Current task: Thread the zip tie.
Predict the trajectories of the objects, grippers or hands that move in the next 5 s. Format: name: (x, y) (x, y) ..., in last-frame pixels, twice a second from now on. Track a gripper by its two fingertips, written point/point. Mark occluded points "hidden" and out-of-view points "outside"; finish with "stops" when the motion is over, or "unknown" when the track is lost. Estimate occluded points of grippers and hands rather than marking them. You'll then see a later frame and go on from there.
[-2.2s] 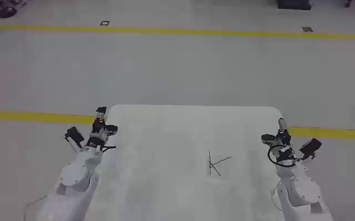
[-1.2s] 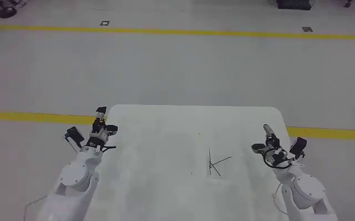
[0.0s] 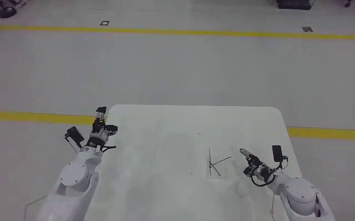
black zip tie: (221, 161) (221, 161) (221, 161) (221, 161) (221, 161) (221, 161) (221, 161) (221, 161) (224, 160) (229, 165) (232, 159)
right gripper: (241, 150)/(245, 171) (234, 154)/(243, 174) (233, 151)/(241, 171) (233, 149)/(239, 167) (231, 151)/(236, 165) (230, 154)/(234, 163) (229, 154)/(233, 163) (230, 155)/(232, 162) (231, 156)/(231, 160) (233, 155)/(232, 160) (237, 151)/(235, 155)

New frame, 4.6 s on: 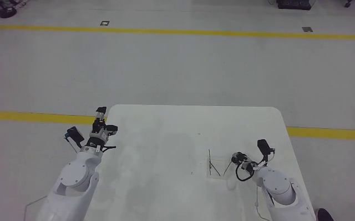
black zip tie: (230, 164) (232, 158) (235, 151) stops
left gripper: (103, 108)/(116, 129) (103, 108)/(116, 129) (103, 108)/(116, 129) (103, 108)/(116, 129) (123, 116)/(128, 135) (152, 133)/(143, 146) (162, 140)/(148, 150) (173, 139)/(157, 147) (190, 136)/(169, 143) (205, 134)/(181, 139) (204, 136)/(180, 139)
right gripper: (234, 155)/(232, 160) (238, 150)/(236, 154) (242, 145)/(240, 148) stops

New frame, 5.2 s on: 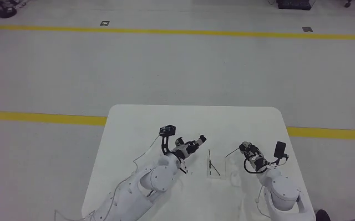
black zip tie: (235, 150) (235, 150) (235, 150) (235, 150) (236, 150) (237, 151) (247, 153) (251, 153) stops
left gripper: (204, 137)/(179, 139) (204, 152)/(179, 149) (220, 157)/(194, 150) (225, 157)/(199, 149) (226, 156)/(201, 148) (227, 154)/(202, 146) (224, 149)/(202, 144) (220, 148)/(201, 143) (216, 148)/(200, 144) (214, 151)/(200, 146) (217, 152)/(205, 148)
right gripper: (242, 144)/(241, 148) (242, 144)/(241, 148) (242, 144)/(241, 148) (242, 144)/(241, 148) (243, 144)/(241, 148) (245, 145)/(243, 148) (255, 147)/(253, 150) (259, 148)/(257, 152) stops

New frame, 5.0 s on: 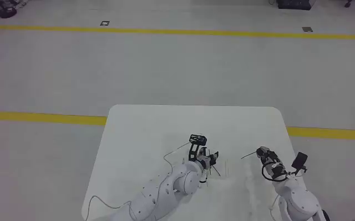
black zip tie: (252, 154) (252, 154) (252, 154) (254, 154) (258, 156) (262, 156) (263, 154) (264, 153) (265, 150) (266, 146) (266, 143)
black zip tie: (210, 161) (210, 161) (211, 160) (216, 158) (227, 155) (234, 154) (234, 154) (234, 153) (232, 148) (231, 143) (230, 139)
left gripper: (217, 152)/(205, 148) (219, 150)/(208, 146) (215, 148)/(209, 145) (217, 146)/(213, 144) (225, 144)/(222, 142) (231, 143)/(227, 141) (231, 143)/(227, 141) (230, 142)/(227, 140) (229, 139)/(225, 138) (227, 136)/(224, 135) (226, 133)/(222, 133)
right gripper: (260, 149)/(258, 152) (260, 149)/(258, 152) (260, 149)/(258, 152) (262, 149)/(260, 152) (267, 151)/(265, 154) (271, 151)/(268, 154) (272, 150)/(270, 153) (273, 150)/(270, 152) (274, 146)/(271, 149) (276, 143)/(272, 146) (277, 140)/(273, 143)

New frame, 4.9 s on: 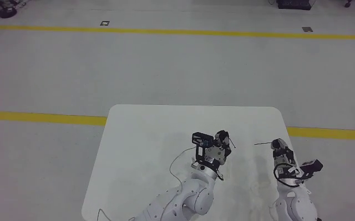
black zip tie: (266, 143) (263, 140) (256, 132) (255, 131) (255, 122) (252, 124) (248, 125) (244, 124) (242, 124) stops
black zip tie: (230, 139) (229, 136) (227, 129) (224, 122) (226, 120) stops
left gripper: (226, 133)/(222, 133) (226, 131)/(222, 130) (225, 125)/(221, 125) (221, 118)/(217, 118) (223, 117)/(219, 117) stops
right gripper: (277, 140)/(273, 143) (274, 137)/(270, 140) (268, 130)/(263, 133) (267, 130)/(262, 132) (269, 120)/(264, 123) (266, 123)/(261, 125) (262, 123)/(257, 125) (258, 122)/(253, 125) (256, 122)/(251, 125) (253, 123)/(249, 125) (253, 123)/(248, 126)

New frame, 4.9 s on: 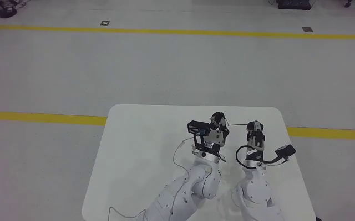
black zip tie: (240, 124) (236, 126) (233, 127) (232, 128) (231, 128) (231, 128) (232, 128) (232, 128) (232, 128) (232, 128) (235, 129)
right gripper: (254, 123)/(249, 125) (249, 124)/(245, 126) (246, 125)/(242, 128) (245, 126)/(241, 128) (244, 127)/(240, 129) (245, 127)/(240, 129) (245, 127)/(240, 129) (245, 127)/(240, 129) (245, 127)/(240, 129) (245, 127)/(240, 129) (248, 128)/(243, 130)

